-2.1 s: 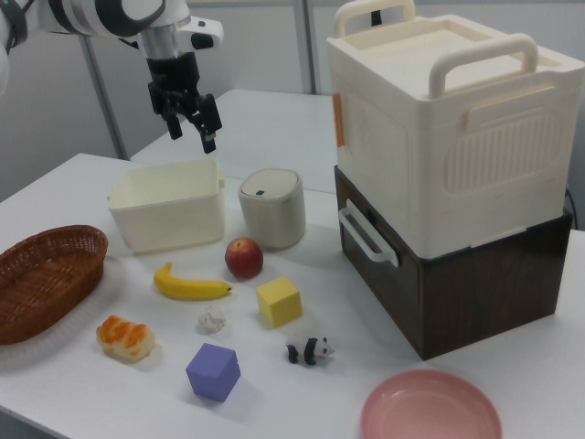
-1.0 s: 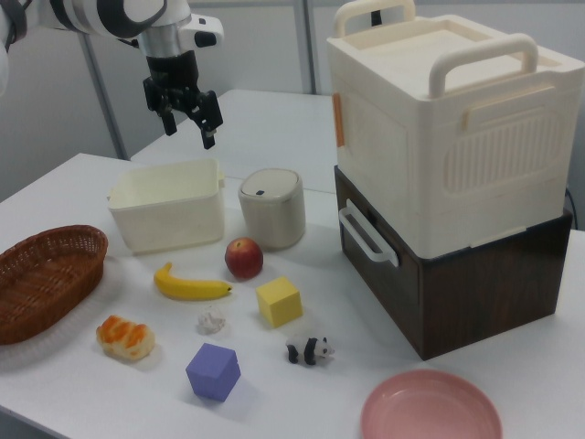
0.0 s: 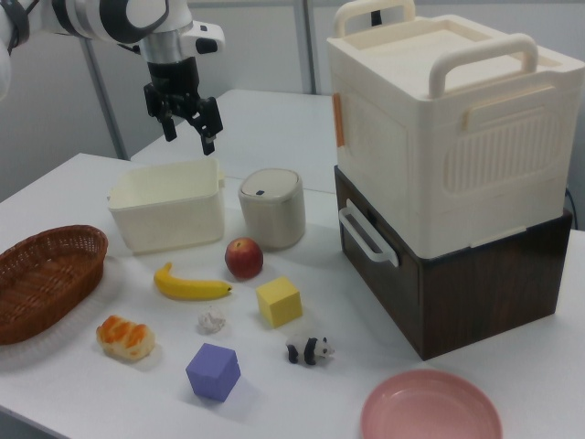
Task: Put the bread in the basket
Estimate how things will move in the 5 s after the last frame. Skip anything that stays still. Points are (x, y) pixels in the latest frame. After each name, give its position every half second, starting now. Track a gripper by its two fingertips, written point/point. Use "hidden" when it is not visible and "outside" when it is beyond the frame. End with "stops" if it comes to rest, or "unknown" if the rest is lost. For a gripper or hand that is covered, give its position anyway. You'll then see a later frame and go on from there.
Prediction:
gripper: (210, 153)/(175, 142) (208, 161)/(173, 149) (177, 182)/(144, 167) (158, 206)/(135, 184) (134, 232)/(114, 208) (91, 241)/(99, 210) (92, 271)/(116, 242) (86, 300)/(110, 272) (98, 315)/(121, 286) (108, 327)/(130, 297) (107, 338)/(129, 308)

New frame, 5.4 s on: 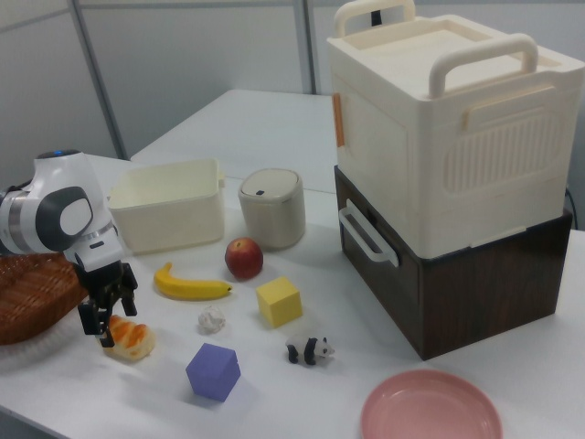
golden bread roll: (125, 338) (127, 333) (129, 329) (126, 271) (99, 236) (53, 232) (27, 239) (42, 266) (52, 284) stops
gripper: (113, 346)/(134, 317) (123, 349)/(134, 332) (130, 339)/(133, 335) (141, 277)/(142, 273) (95, 219)/(94, 216) (47, 211)/(45, 209) (20, 244)/(18, 243) (23, 251)/(15, 245) (25, 249)/(7, 235) (66, 202)/(45, 193) (144, 156)/(119, 147)

